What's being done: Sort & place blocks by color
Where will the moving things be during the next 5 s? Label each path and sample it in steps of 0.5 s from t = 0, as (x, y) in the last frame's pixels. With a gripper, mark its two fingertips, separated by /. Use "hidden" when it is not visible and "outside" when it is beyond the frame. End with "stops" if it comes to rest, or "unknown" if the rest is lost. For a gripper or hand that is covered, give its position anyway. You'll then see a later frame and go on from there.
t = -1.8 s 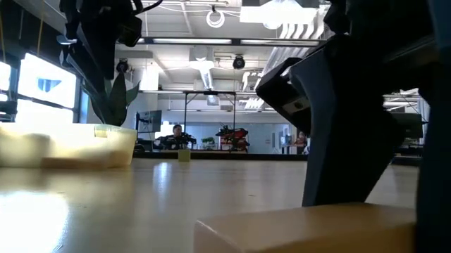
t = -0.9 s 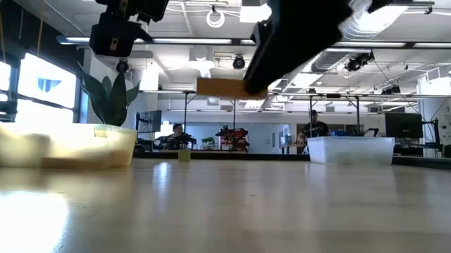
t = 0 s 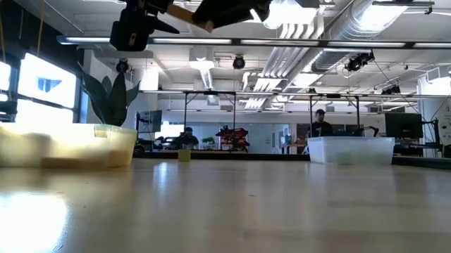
orange rectangular block: (187, 17) (183, 13) (184, 21) (160, 22) (126, 18) hidden hidden hidden hidden hidden hidden
robot's left gripper: (182, 37)/(192, 10) (185, 41)/(194, 17) (192, 28)/(194, 23) (181, 34)/(182, 30) (72, 36)/(71, 30) outside outside (57, 78)/(44, 63) (158, 81)/(158, 75) (187, 73)/(191, 70) (183, 65)/(190, 64)
robot's right gripper: (198, 24)/(202, 27) (191, 18)/(195, 21) (193, 23)/(197, 26) (191, 26)/(201, 37) (213, 48)/(221, 63) (211, 53)/(220, 66) (211, 54)/(219, 67) (210, 55)/(219, 67) (210, 66)/(223, 75) (215, 81)/(226, 86) (226, 98)/(236, 102)

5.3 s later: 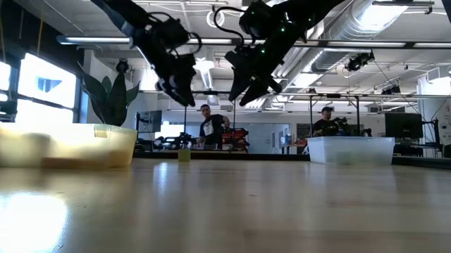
green cube block: (184, 155) (184, 155) (184, 155) (184, 155) (184, 155) (192, 150) (203, 134) (219, 96) (231, 67) (238, 53) (245, 39)
robot's left gripper: (186, 101)/(192, 101) (181, 125)/(193, 124) (178, 128)/(193, 126) (175, 148)/(190, 147) (176, 151)/(186, 151) (184, 150)/(190, 149) (196, 134)/(201, 130) (214, 100)/(217, 92) (228, 64)/(229, 54) (235, 50)/(234, 40) (241, 39)/(240, 29)
robot's right gripper: (230, 101)/(239, 105) (231, 102)/(240, 105) (231, 101)/(239, 105) (230, 101)/(238, 105) (230, 101)/(238, 105) (230, 101)/(238, 105) (224, 95)/(232, 102) (226, 62)/(234, 68) (230, 39)/(238, 43) (235, 37)/(245, 39) (238, 40)/(244, 41)

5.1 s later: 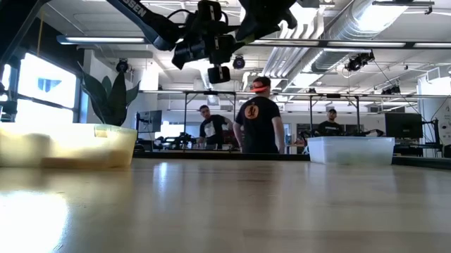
green cube block: (246, 37) (261, 41) (275, 45) (292, 58) (311, 82) (330, 106) (338, 126) (332, 135) hidden hidden hidden
robot's left gripper: (242, 40)/(240, 29) (244, 43)/(241, 25) (242, 51)/(240, 32) (245, 59)/(245, 42) (251, 60)/(250, 43) (230, 66)/(236, 54) (203, 54)/(209, 45) (182, 56)/(188, 51) (171, 67)/(178, 62) (159, 58)/(164, 51) (152, 47)/(154, 38)
robot's right gripper: (239, 40)/(244, 41) (239, 44)/(244, 45) (258, 49)/(261, 49) (297, 66)/(300, 67) (315, 81)/(320, 84) (334, 112)/(339, 113) (334, 128)/(341, 128) (330, 130)/(341, 131) (328, 113)/(341, 116) (330, 85)/(345, 91) (381, 52)/(395, 65)

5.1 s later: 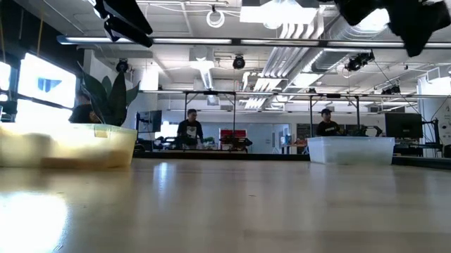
robot's left gripper: (152, 46)/(153, 37) (152, 45)/(152, 35) (151, 45)/(153, 35) (151, 46)/(153, 35) (151, 46)/(153, 35) (151, 46)/(153, 35) (153, 43)/(155, 31) (171, 16)/outside outside outside outside
robot's right gripper: (399, 41)/(411, 57) outside outside outside outside outside outside (331, 68)/(337, 82) outside/(215, 9) outside outside

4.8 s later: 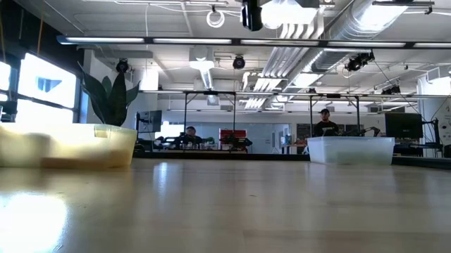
robot's left gripper: outside outside outside outside outside outside outside (189, 18)/(187, 17) (95, 34)/(83, 28) outside outside
robot's right gripper: outside outside outside outside outside outside outside outside/(196, 6) outside/(200, 20) (198, 9)/(203, 30) (198, 10)/(204, 31)

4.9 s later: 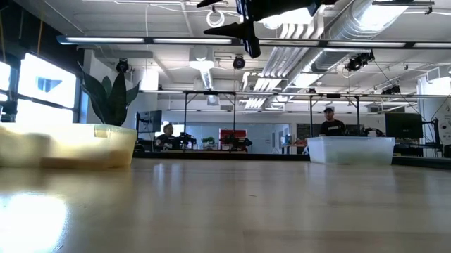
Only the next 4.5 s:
robot's left gripper: outside outside outside outside outside (88, 26)/(73, 13) (90, 58)/(76, 49) (95, 61)/(84, 52) stops
robot's right gripper: (198, 10)/(203, 31) (198, 9)/(203, 31) (197, 6)/(202, 28) outside outside outside outside outside outside (332, 7)/(325, 23)

